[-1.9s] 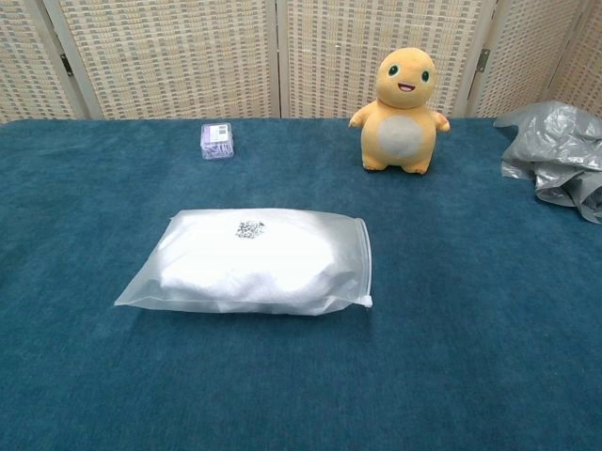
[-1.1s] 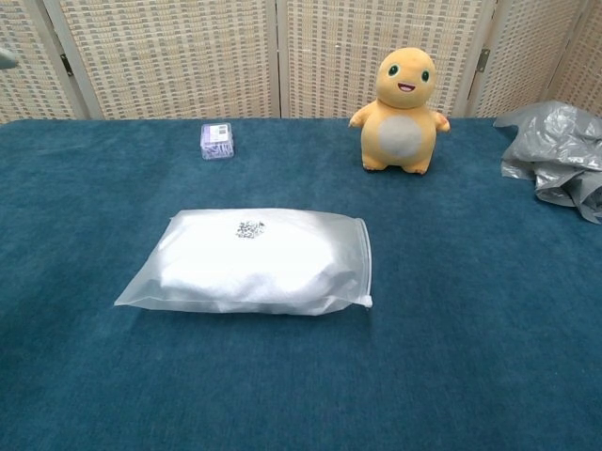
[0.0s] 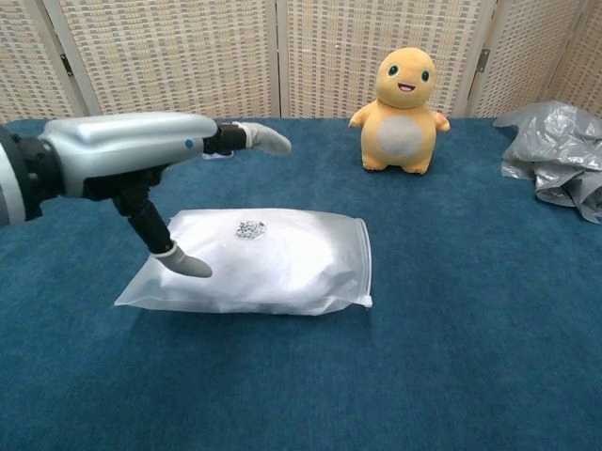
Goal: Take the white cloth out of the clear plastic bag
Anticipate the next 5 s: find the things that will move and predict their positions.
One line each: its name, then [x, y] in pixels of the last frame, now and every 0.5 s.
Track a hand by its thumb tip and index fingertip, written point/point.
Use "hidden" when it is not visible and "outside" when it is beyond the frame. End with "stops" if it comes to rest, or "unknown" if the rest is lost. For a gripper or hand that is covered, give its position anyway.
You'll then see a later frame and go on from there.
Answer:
clear plastic bag: [256, 261] [256, 261] [256, 261] [256, 261] [256, 261] [256, 261] [257, 252] [267, 217] [284, 171] [292, 148] [295, 137]
white cloth: [252, 259] [252, 259] [252, 259] [252, 259] [253, 259] [254, 259] [257, 252] [269, 217] [286, 171] [296, 147] [299, 136]
left robot hand: [210, 273]/[289, 149] [229, 287]/[299, 182] [243, 284]/[304, 191] [231, 290]/[285, 205] [226, 293]/[273, 210] [224, 291]/[269, 210] [236, 279]/[272, 203] [255, 247]/[278, 170] [270, 208]/[289, 117] [279, 187]/[301, 91] [282, 177]/[304, 77]
right robot hand: outside outside outside outside outside outside outside outside outside [506, 125]/[495, 69] [440, 129]/[429, 69]

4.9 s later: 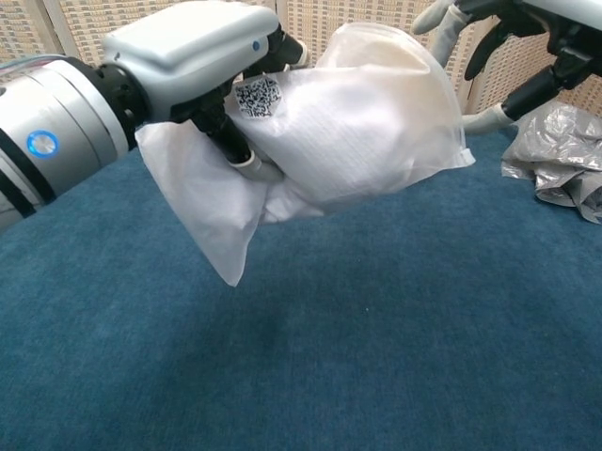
clear plastic bag: [295, 136] [294, 138] [293, 139] [290, 134] [288, 129] [290, 137] [291, 156] [289, 171] [319, 185] [354, 195] [365, 201]
white cloth: [299, 135] [298, 137] [297, 139] [295, 135] [292, 130] [292, 137] [294, 155] [293, 169] [321, 187] [352, 199] [364, 203]
left robot hand: [282, 177]/[304, 76] [281, 179]/[303, 78] [279, 180]/[302, 79] [278, 175]/[302, 75] [278, 172]/[301, 68] [270, 182]/[293, 75] [248, 207]/[285, 96] [232, 220]/[285, 103] [227, 232]/[283, 112] [224, 243]/[285, 114] [234, 272]/[297, 169]
right robot hand: [442, 129]/[434, 70] [433, 128]/[412, 65] [422, 129]/[391, 62] [407, 141]/[374, 67] [389, 143]/[361, 71] [374, 130]/[352, 77] [367, 128]/[348, 92] [367, 139]/[347, 106] [372, 145]/[354, 118] [392, 148]/[373, 127] [419, 160]/[401, 143]

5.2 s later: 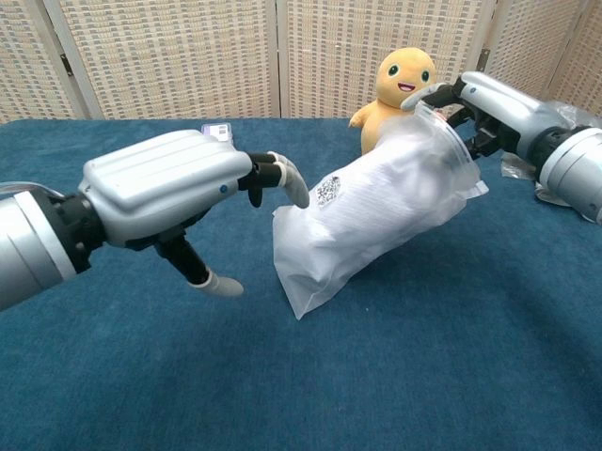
clear plastic bag: [371, 204] [384, 222] [384, 219] [383, 216] [386, 215] [386, 216] [389, 216] [389, 216] stops
white cloth: [370, 206] [382, 221] [382, 218] [381, 215] [384, 214] [384, 215] stops
left robot hand: [242, 290]/[305, 205] [254, 303]/[314, 227] [255, 316]/[309, 250] [268, 315]/[304, 266] [293, 302]/[325, 259] [305, 305]/[340, 264] [299, 304]/[329, 267] [293, 305]/[323, 270] [282, 298]/[309, 265] [284, 296]/[304, 270] [289, 286]/[300, 271]
right robot hand: [432, 167]/[414, 151] [451, 199]/[433, 185] [448, 194]/[432, 179] [446, 188]/[430, 173] [450, 188]/[434, 174] [450, 189]/[434, 175] [453, 190]/[437, 176] [454, 191]/[438, 176] [453, 194]/[436, 180] [453, 196]/[436, 182] [451, 200]/[435, 186]

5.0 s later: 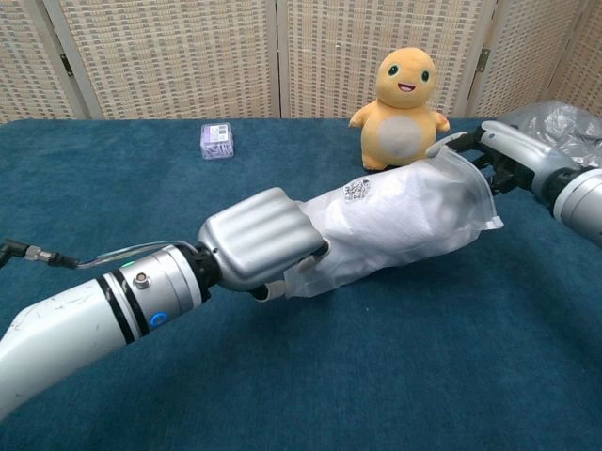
clear plastic bag: [388, 221] [386, 220] [367, 204] [321, 181] [249, 160] [210, 180] [224, 187] stops
white cloth: [388, 218] [388, 217] [384, 199] [392, 164] [414, 127] [485, 173] [452, 196] [448, 208] [446, 212] stops
left robot hand: [289, 286]/[300, 271] [288, 275]/[291, 270] [263, 253]/[265, 248] [207, 214]/[211, 209] [137, 179]/[141, 174] [103, 180]/[110, 169] [98, 209]/[147, 114] [96, 188]/[106, 128] [61, 160]/[64, 105] outside outside
right robot hand: [451, 200]/[435, 186] [452, 198]/[435, 184] [451, 173]/[440, 156] [460, 128]/[457, 108] [483, 77]/[483, 58] [486, 87]/[487, 63] [456, 108]/[451, 42] [468, 124]/[455, 54] [517, 153]/[491, 72] outside outside

